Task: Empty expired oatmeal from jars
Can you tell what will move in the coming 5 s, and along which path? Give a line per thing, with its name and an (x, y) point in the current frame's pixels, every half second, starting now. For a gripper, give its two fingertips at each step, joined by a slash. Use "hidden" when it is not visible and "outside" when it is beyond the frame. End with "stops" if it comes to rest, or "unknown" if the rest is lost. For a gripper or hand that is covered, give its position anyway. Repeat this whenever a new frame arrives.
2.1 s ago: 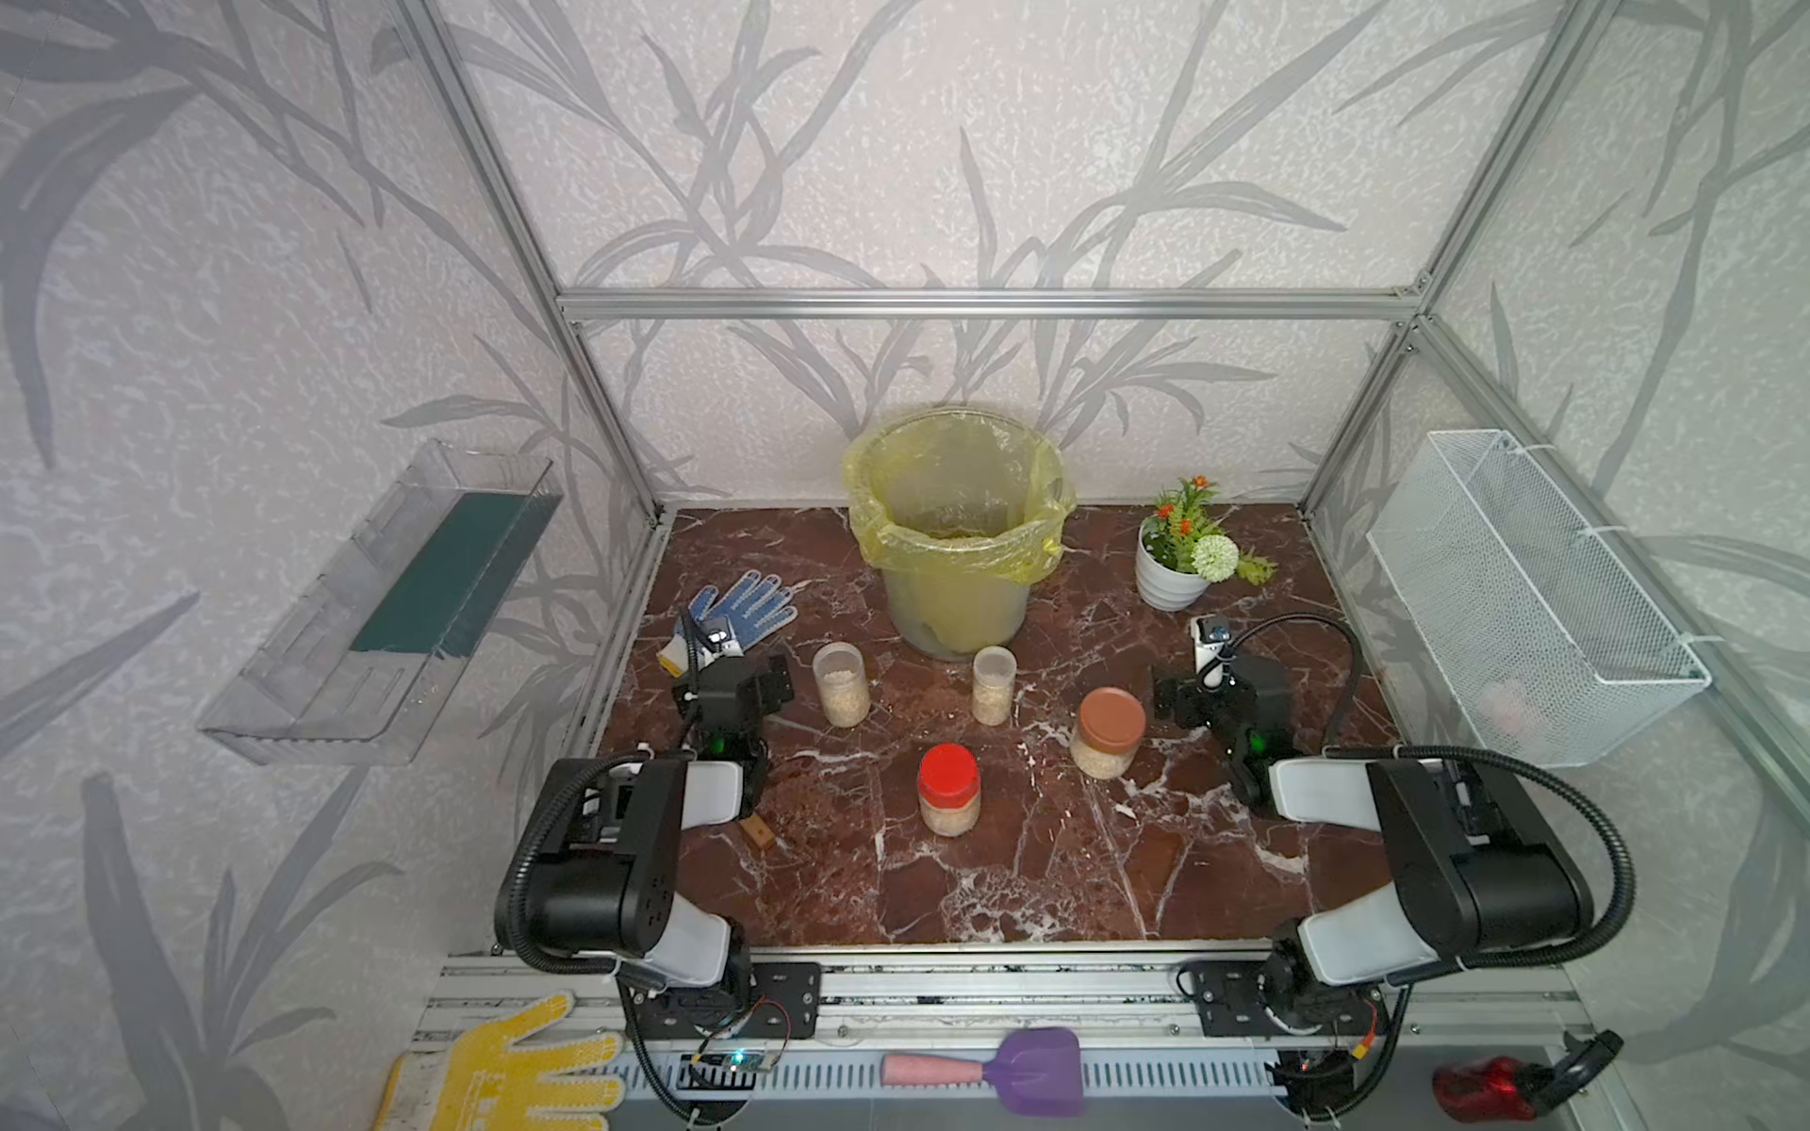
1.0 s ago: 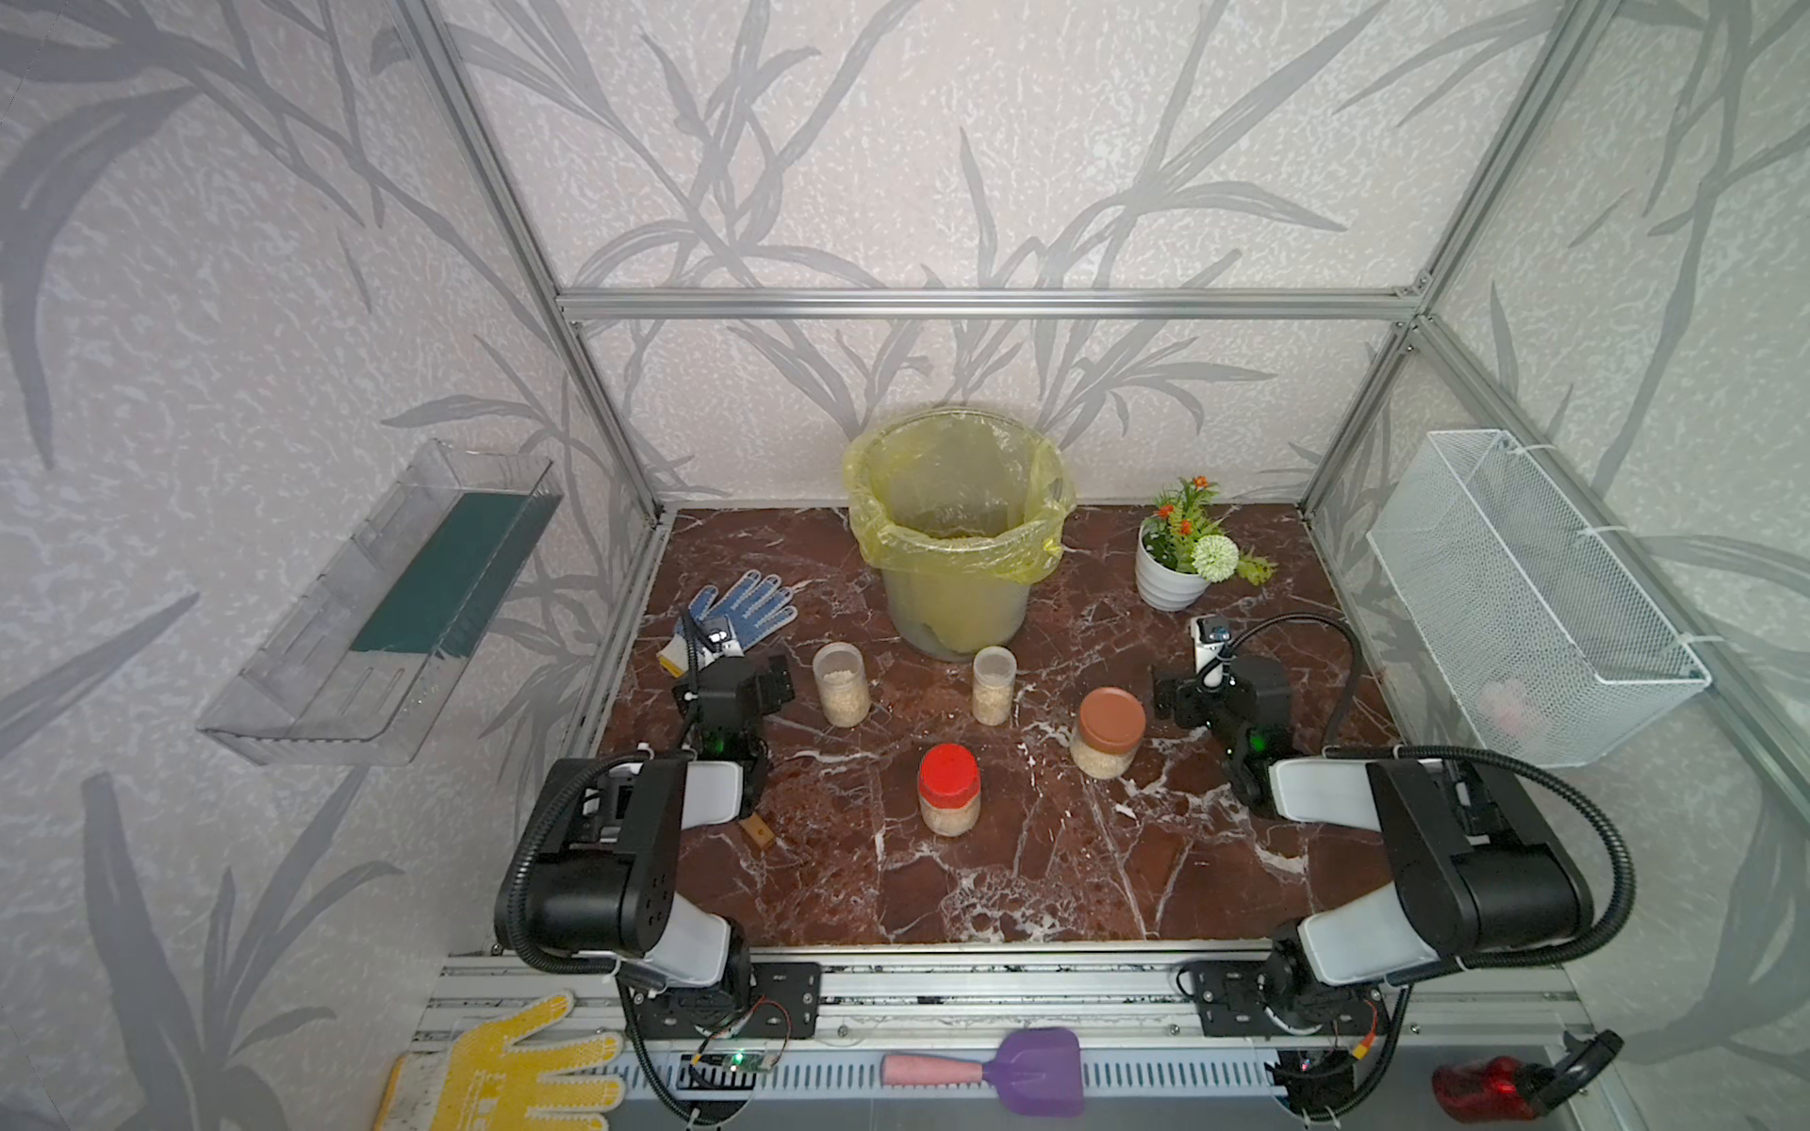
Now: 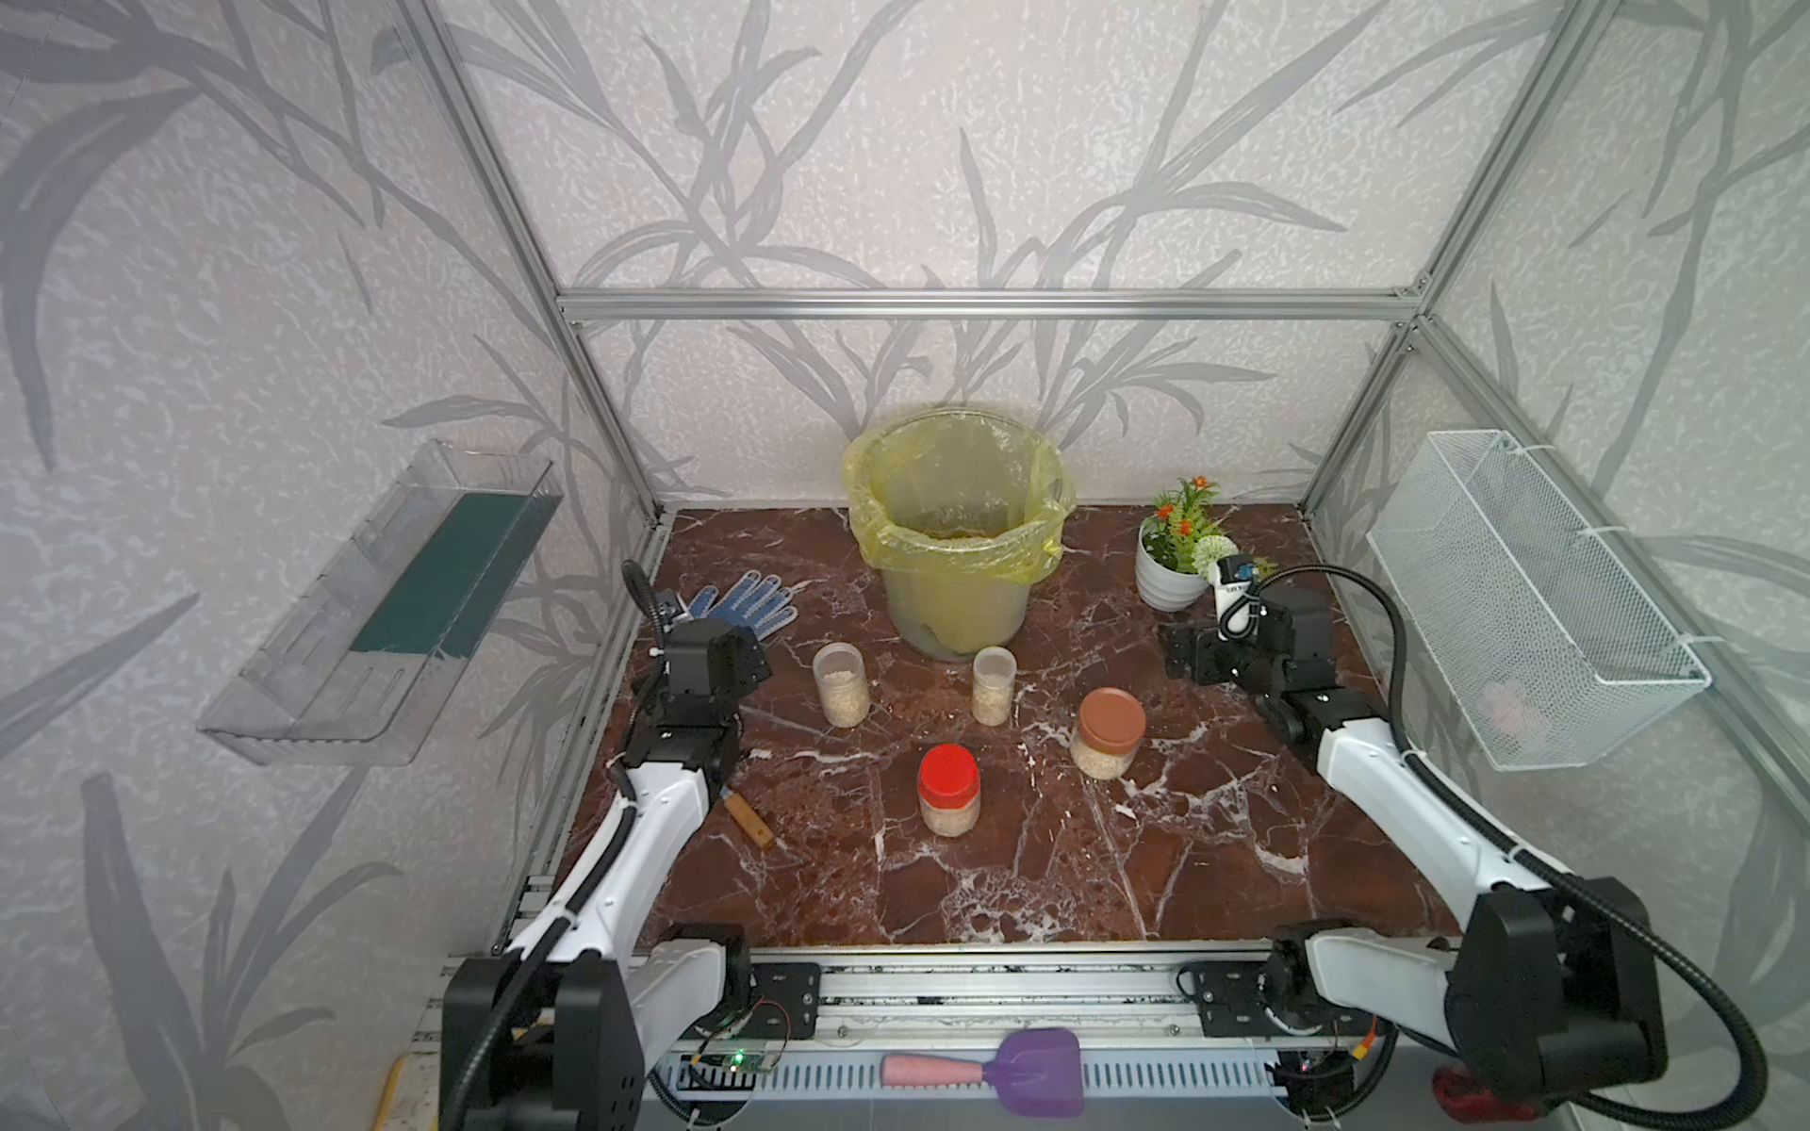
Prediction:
oatmeal jar with brown lid: (1106, 732) (1106, 732) (1106, 732) (1106, 732) (1106, 732) (1106, 732) (1106, 729) (1107, 717) (1110, 700) (1107, 685) (1100, 676)
left gripper: (766, 673)/(752, 639) (747, 752)/(710, 698) (778, 758)/(747, 707) (799, 739)/(775, 690) (829, 730)/(815, 681) (859, 726)/(854, 674) (883, 723)/(886, 669) (918, 727)/(933, 673) (983, 736)/(1010, 687) (1059, 731)/(1072, 684) (1102, 719)/(1091, 665)
right gripper: (1165, 673)/(1162, 628) (1145, 755)/(1131, 704) (1126, 800)/(1109, 746) (1095, 781)/(1078, 728) (1086, 771)/(1096, 717) (1083, 764)/(1117, 710) (1088, 754)/(1119, 701) (1097, 730)/(1118, 680) (1102, 698)/(1125, 651) (1100, 674)/(1130, 631) (1091, 661)/(1128, 620)

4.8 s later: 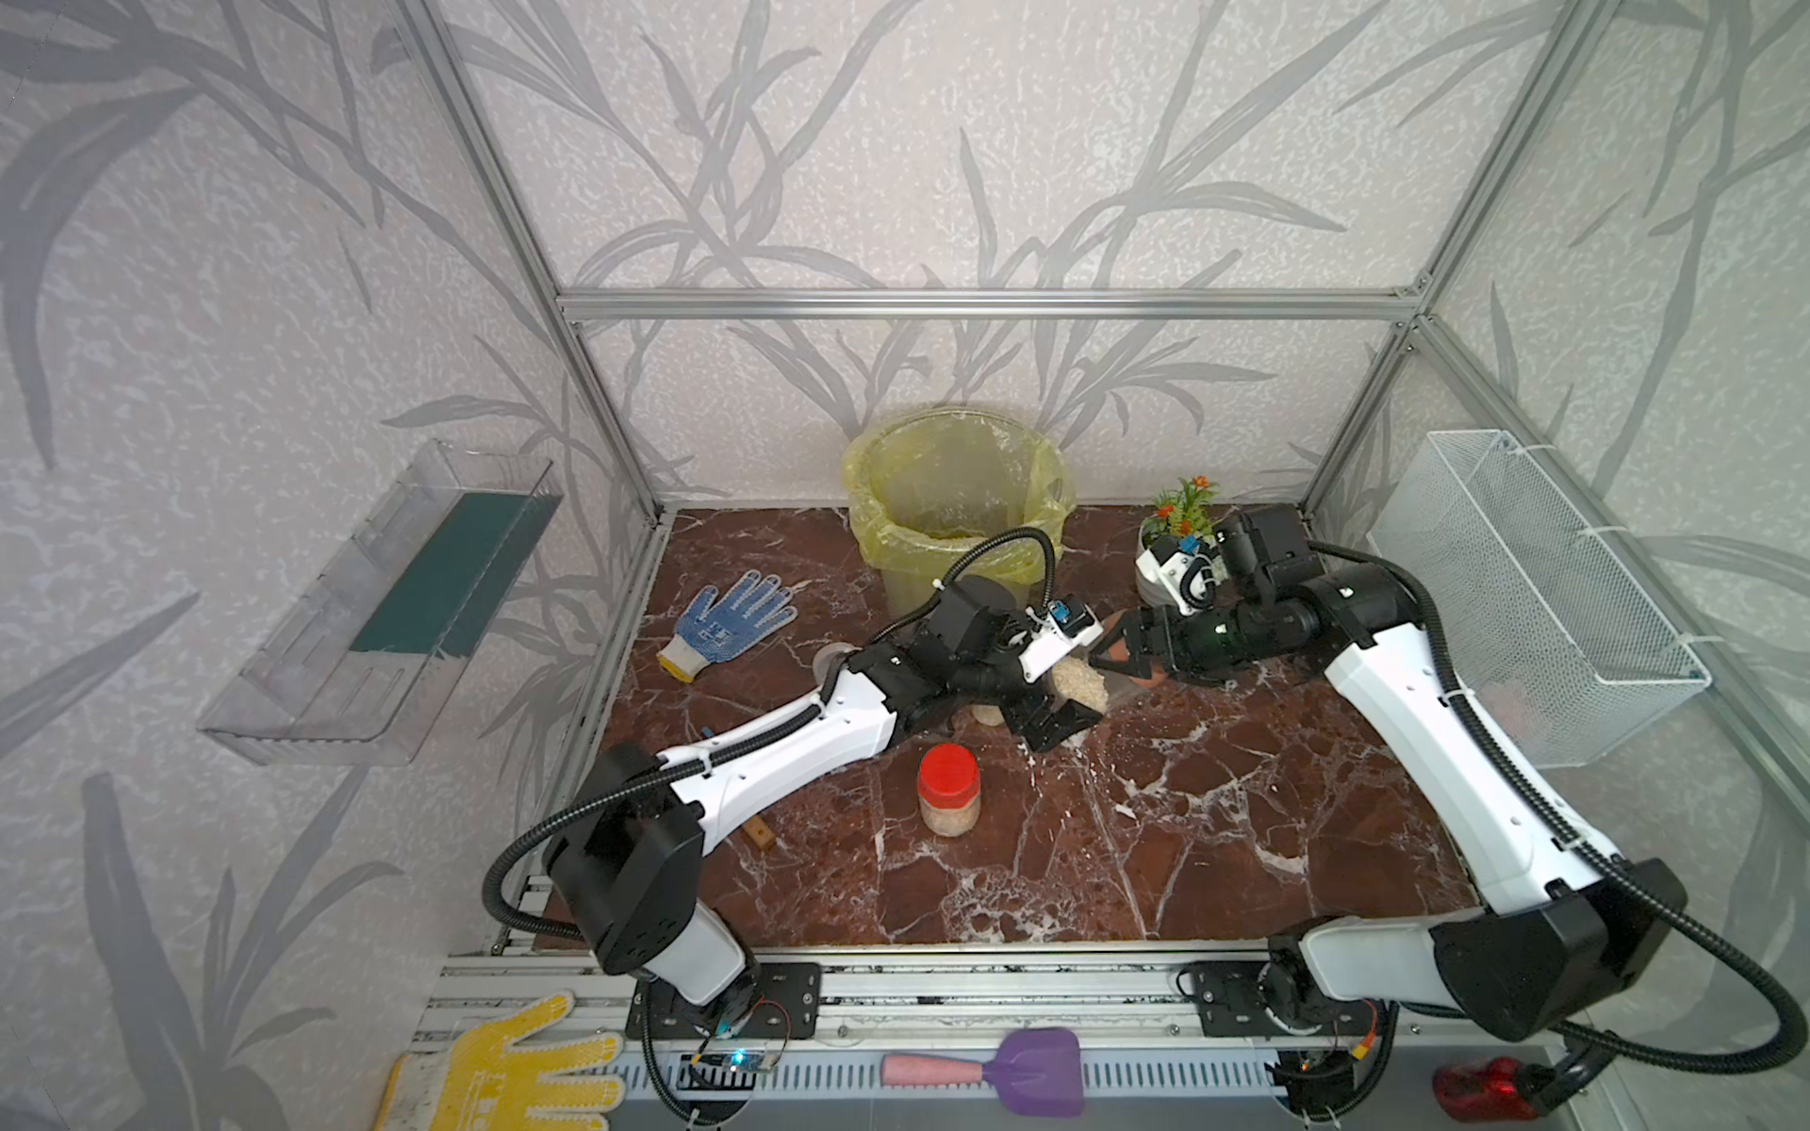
oatmeal jar with brown lid: (1100, 679) (1100, 673) (1100, 670) (1100, 666) (1102, 662) (1106, 649) (1110, 635) (1112, 657) (1114, 685) (1118, 679) (1118, 658)
left gripper: (1100, 721)/(1089, 667) (1106, 715)/(1095, 662) (1107, 712)/(1095, 658) (1108, 709)/(1095, 655) (1110, 705)/(1095, 650) (1115, 699)/(1095, 642) (1114, 690)/(1093, 634) (1117, 700)/(1096, 646) (1125, 711)/(1101, 662) (1130, 702)/(1103, 654) (1134, 682)/(1102, 635)
right gripper: (1092, 662)/(1128, 622) (1089, 659)/(1128, 616) (1089, 657)/(1128, 614) (1089, 654)/(1128, 612) (1092, 653)/(1131, 609) (1096, 658)/(1136, 613) (1096, 674)/(1132, 630) (1116, 693)/(1148, 653) (1149, 714)/(1182, 677) (1165, 728)/(1197, 686) (1157, 723)/(1185, 670)

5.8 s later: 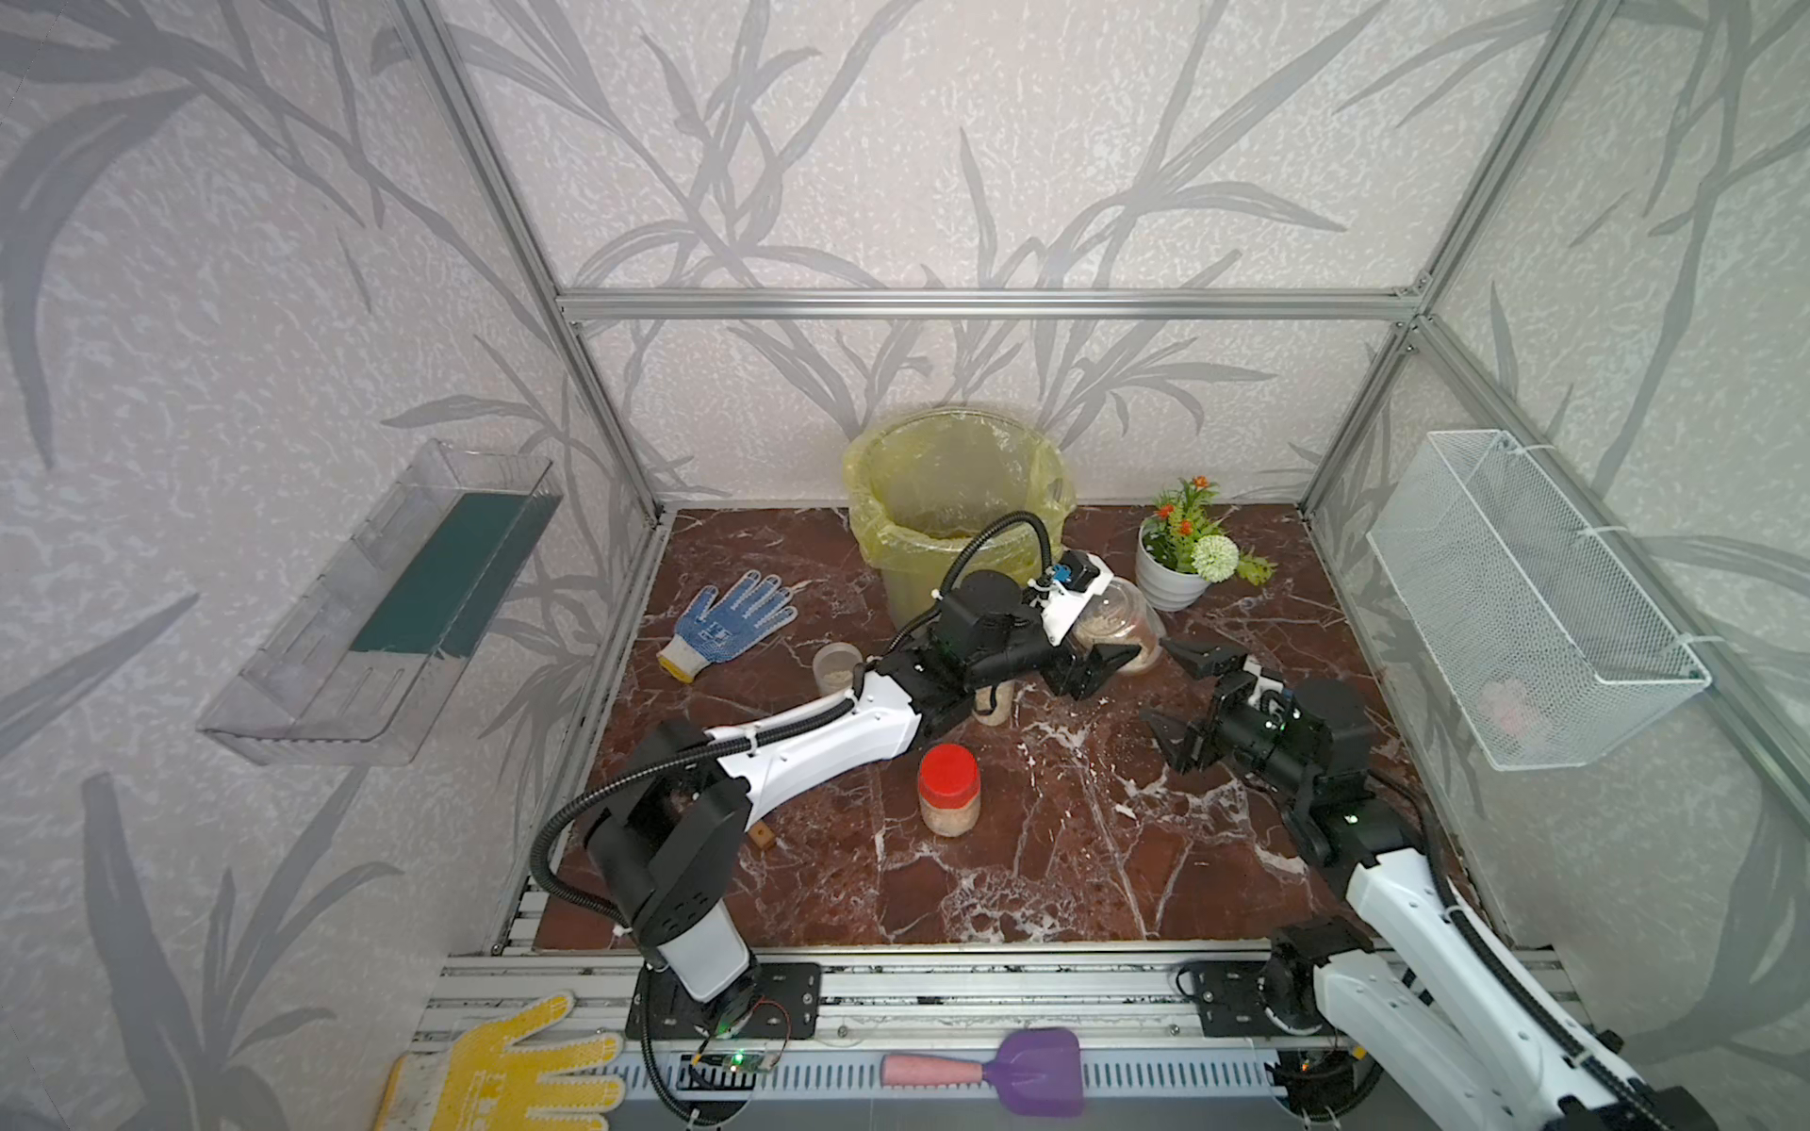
oatmeal jar with brown lid: (1120, 625) (1119, 617) (1117, 609) (1117, 590) (1115, 568) (1113, 556) (1112, 551) (1116, 560) (1116, 567) (1115, 572) (1119, 583)
left gripper: (1140, 650)/(1100, 605) (1141, 641)/(1098, 600) (1142, 632)/(1095, 595) (1144, 606)/(1091, 577) (1142, 577)/(1085, 560) (1137, 559)/(1081, 553) (1134, 551)/(1077, 553) (1136, 563)/(1080, 563) (1136, 570)/(1079, 571) (1135, 575)/(1078, 577) (1137, 598)/(1083, 587)
right gripper: (1145, 715)/(1165, 645) (1147, 710)/(1173, 640) (1148, 705)/(1181, 634) (1139, 680)/(1178, 617) (1127, 640)/(1174, 579) (1119, 611)/(1164, 547) (1114, 595)/(1152, 526) (1117, 594)/(1149, 525) (1119, 595)/(1147, 528) (1122, 596)/(1146, 531) (1128, 605)/(1139, 543)

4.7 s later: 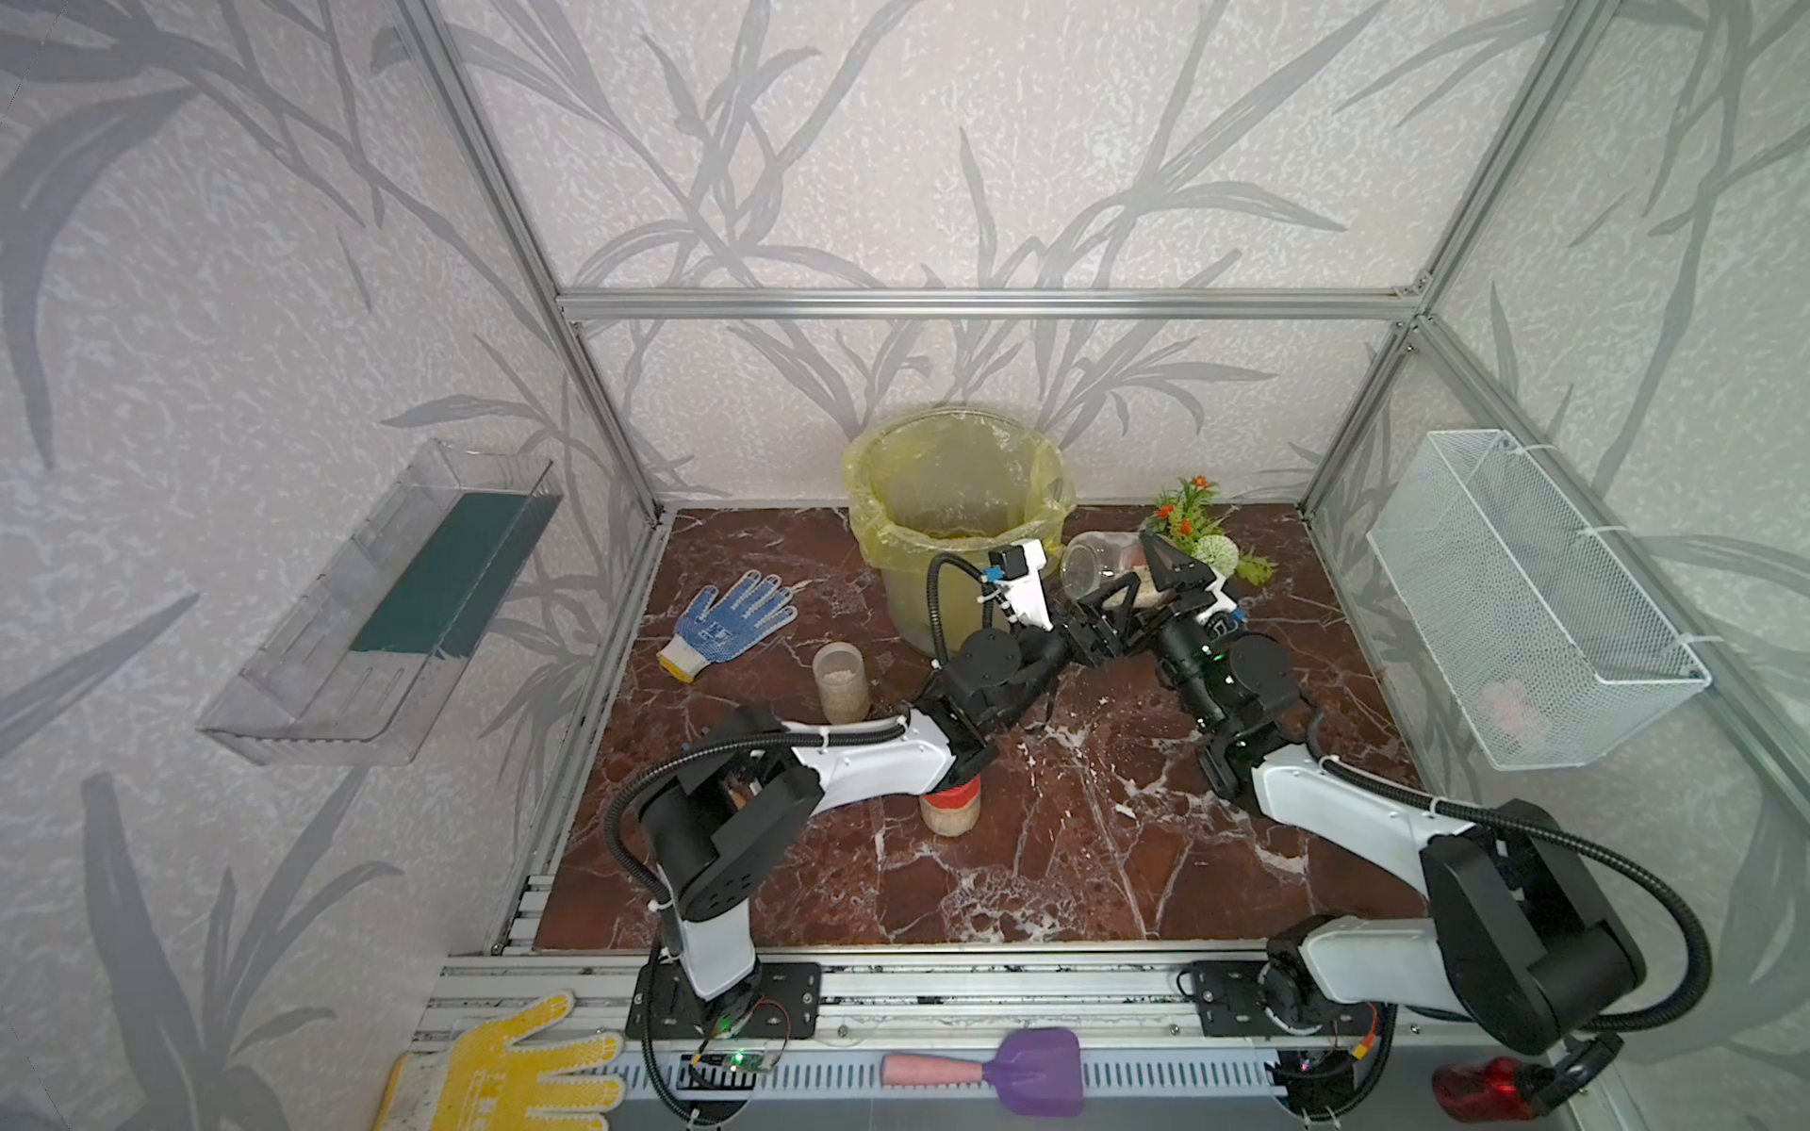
oatmeal jar with brown lid: (1114, 574) (1122, 589) (1130, 605) (1135, 619) (1139, 623) (1141, 616) (1144, 611) stops
left gripper: (1134, 577)/(1077, 580) (1139, 613)/(1086, 591) (1144, 649)/(1095, 603) (1142, 677)/(1101, 618) (1145, 680)/(1105, 621) (1158, 668)/(1112, 610) (1166, 662)/(1118, 602) stops
right gripper: (1123, 597)/(1145, 532) (1132, 611)/(1135, 551) (1141, 625)/(1125, 570) (1146, 631)/(1121, 583) (1143, 637)/(1120, 590) (1140, 639)/(1120, 589) (1140, 639)/(1121, 588) (1145, 639)/(1128, 588) (1155, 639)/(1138, 586) (1164, 644)/(1146, 594) (1169, 656)/(1146, 610)

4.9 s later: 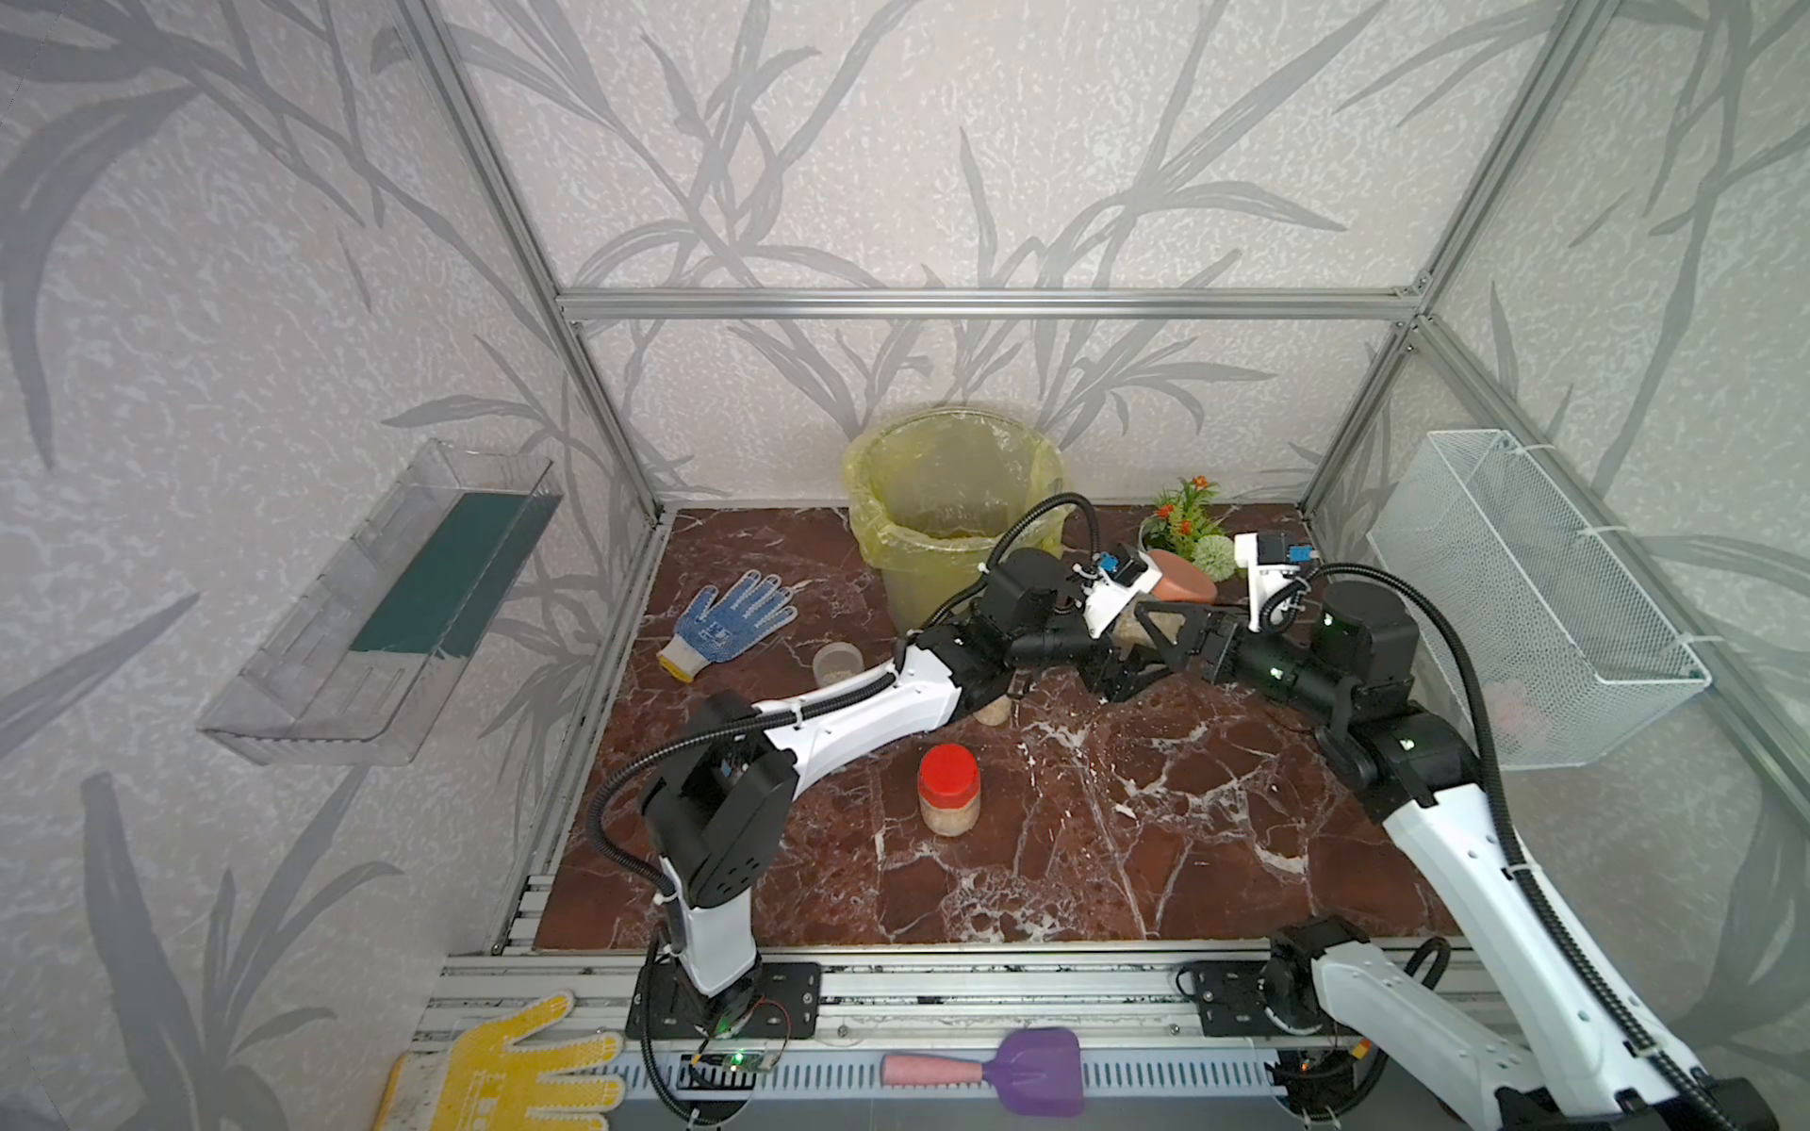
oatmeal jar with brown lid: (1162, 602) (1127, 598) (1122, 608) (1127, 626) (1137, 636) (1138, 641) (1139, 645) (1137, 650) (1134, 650) (1127, 650) (1113, 649)
left gripper: (1176, 662)/(1137, 602) (1144, 652)/(1101, 602) (1132, 661)/(1097, 607) (1127, 677)/(1101, 614) (1134, 684)/(1114, 619) (1134, 688)/(1116, 622) (1134, 691)/(1119, 626) (1131, 696)/(1117, 631) (1131, 701)/(1109, 633) (1124, 704)/(1097, 636) (1116, 701)/(1085, 638)
right gripper: (1171, 650)/(1151, 605) (1173, 672)/(1144, 624) (1199, 663)/(1164, 612) (1220, 644)/(1174, 593) (1216, 650)/(1159, 599) (1210, 652)/(1153, 605) (1203, 655)/(1146, 610) (1194, 656)/(1137, 616) (1182, 653)/(1134, 622) (1175, 660)/(1132, 629) (1167, 660)/(1141, 634)

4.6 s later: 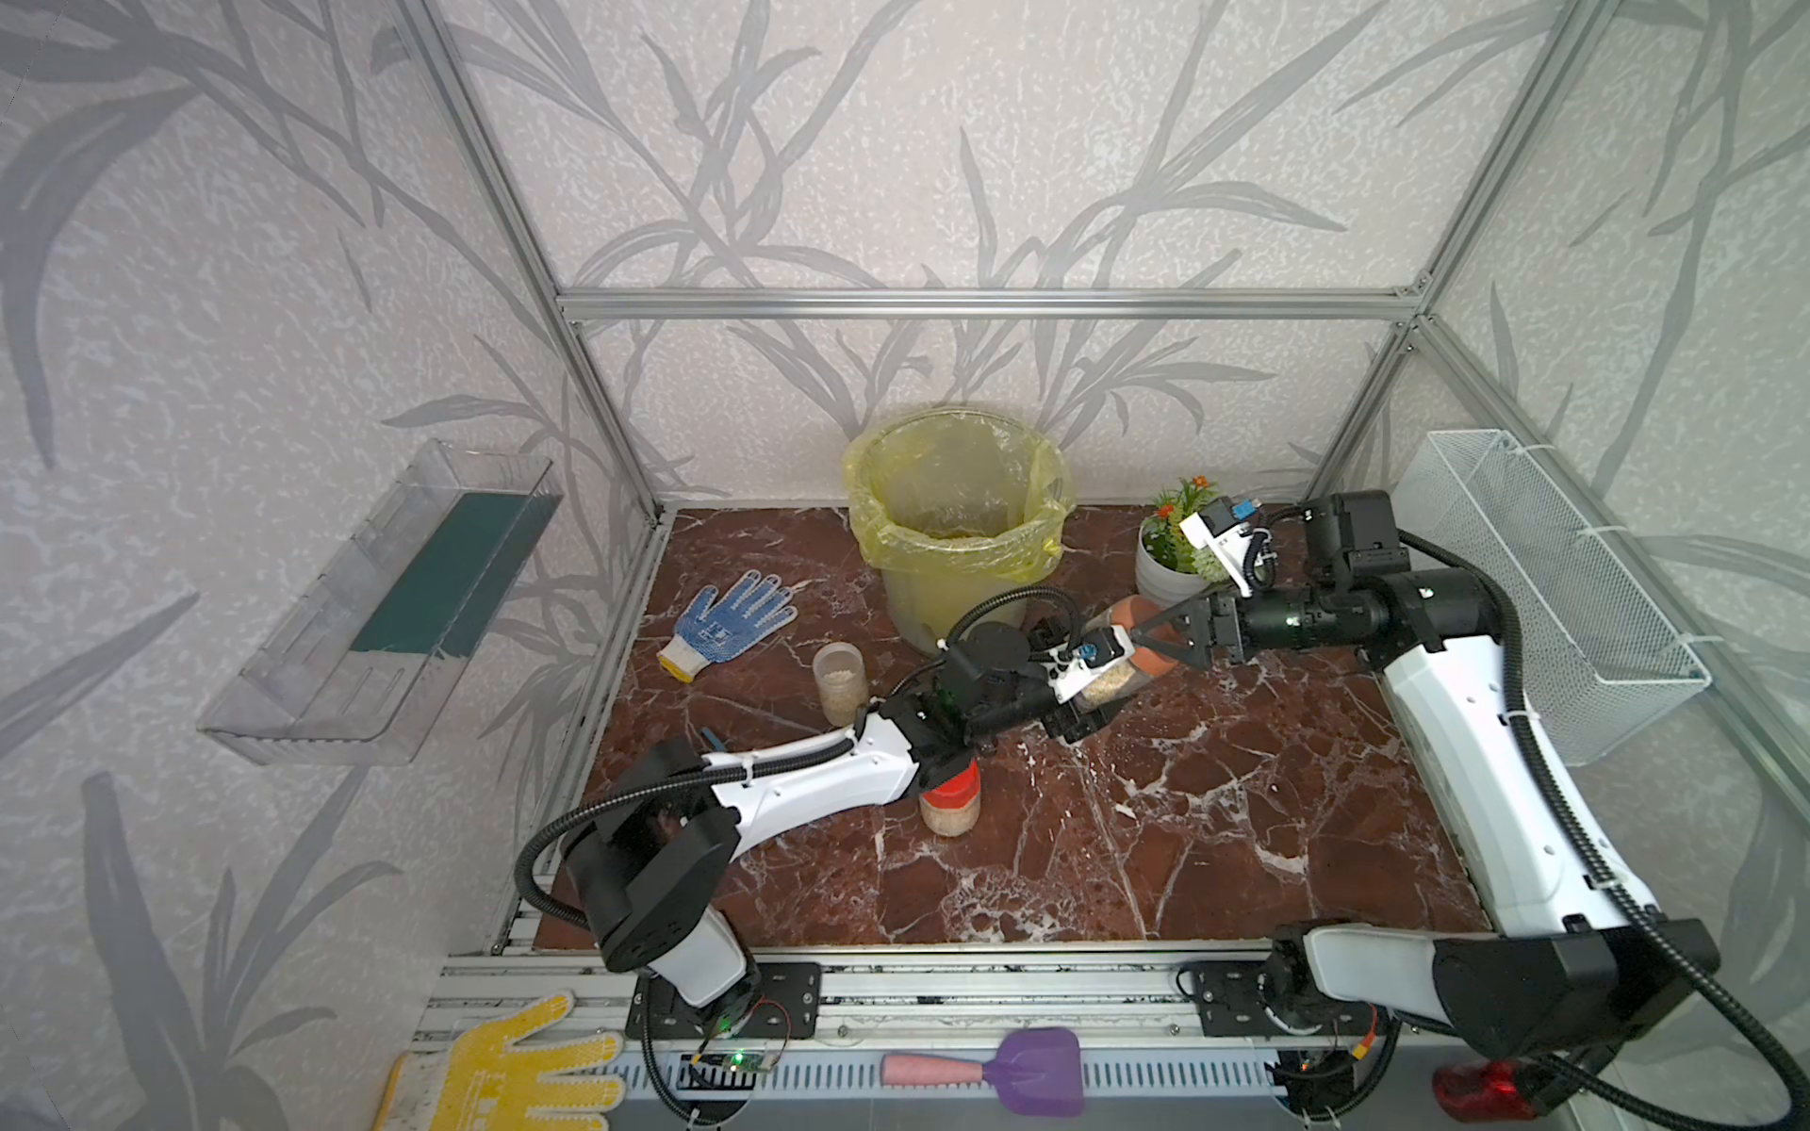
right gripper: (1174, 662)/(1131, 631) (1166, 660)/(1143, 635) (1174, 683)/(1147, 653) (1195, 667)/(1145, 626) (1201, 642)/(1145, 600) (1184, 648)/(1125, 608) (1174, 653)/(1114, 614) (1162, 659)/(1103, 619) (1154, 650)/(1097, 616) (1124, 648)/(1130, 604) (1113, 658)/(1149, 605)

